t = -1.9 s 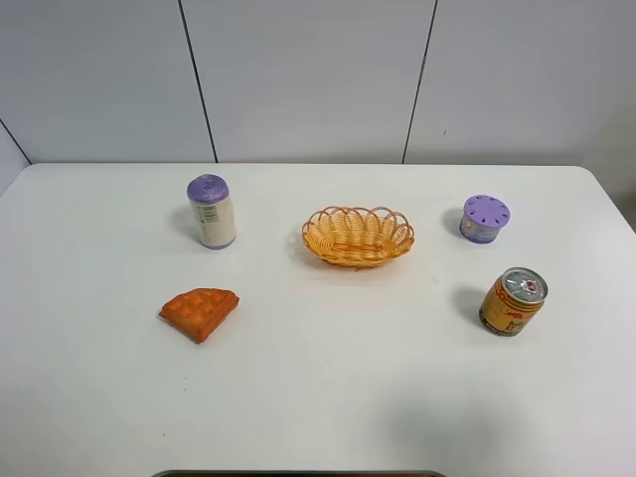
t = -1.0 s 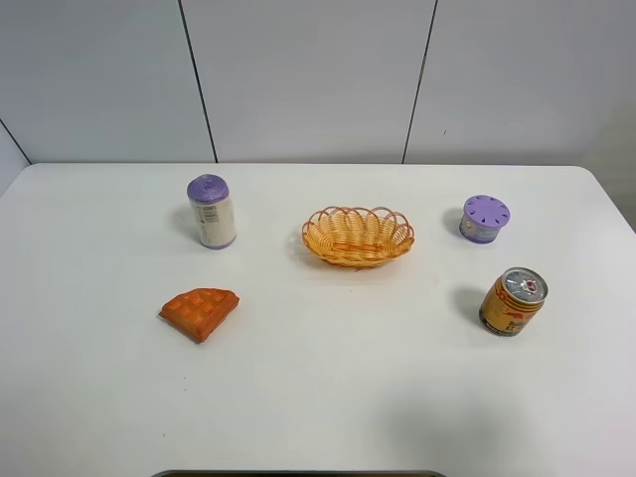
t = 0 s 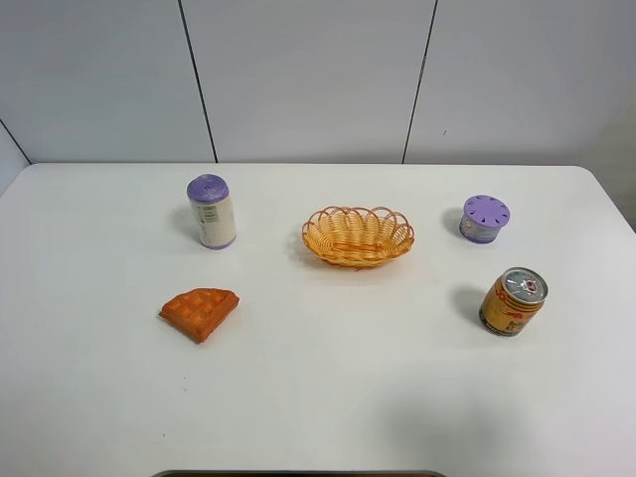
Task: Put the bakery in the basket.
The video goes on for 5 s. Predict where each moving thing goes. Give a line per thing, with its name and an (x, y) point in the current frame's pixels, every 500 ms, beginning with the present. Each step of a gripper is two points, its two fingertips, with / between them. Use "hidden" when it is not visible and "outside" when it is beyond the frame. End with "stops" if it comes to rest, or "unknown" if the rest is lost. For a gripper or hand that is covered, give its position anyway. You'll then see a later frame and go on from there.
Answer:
black robot gripper: outside outside (73, 237)/(12, 209) (132, 252)/(74, 220) (182, 268)/(126, 235) (208, 288)/(152, 253) (223, 304)/(165, 268) (227, 319)/(172, 281) (230, 328)/(177, 291) (220, 322)/(186, 298) (218, 322)/(184, 300)

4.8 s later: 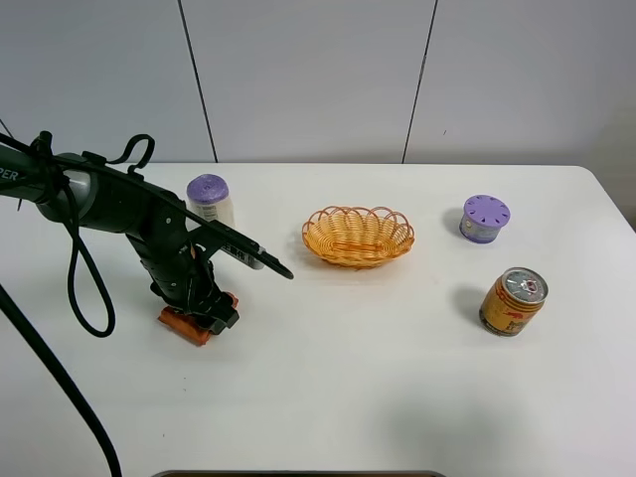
orange waffle wedge: (199, 315) (197, 314) (205, 263) (231, 187) (286, 134) (343, 151) (353, 178) (354, 195) (354, 211) (354, 222) (354, 224)
black robot gripper: (219, 322)/(185, 300) (217, 321)/(183, 298) (225, 261)/(193, 243) (251, 179)/(220, 167) (305, 126)/(276, 118) (361, 146)/(333, 137) (371, 178)/(343, 166) (373, 195)/(344, 182) (374, 212)/(345, 198) (377, 221)/(344, 206) (382, 215)/(339, 198)

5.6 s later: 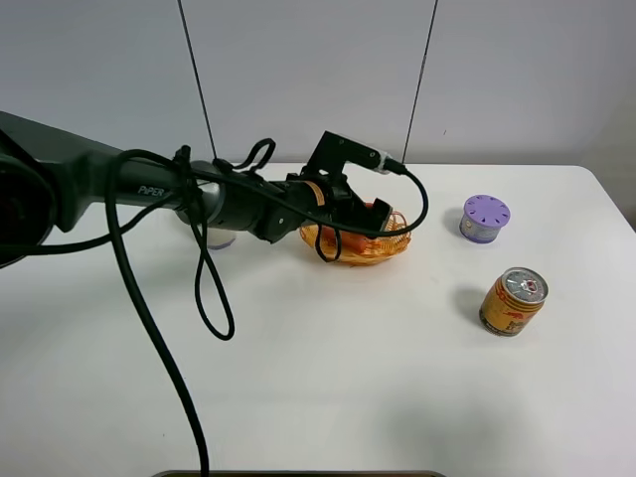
black robot gripper: (389, 208)/(333, 189) (390, 154)/(330, 134) (307, 94)/(239, 67) (180, 53)/(105, 20) outside outside outside outside outside outside outside

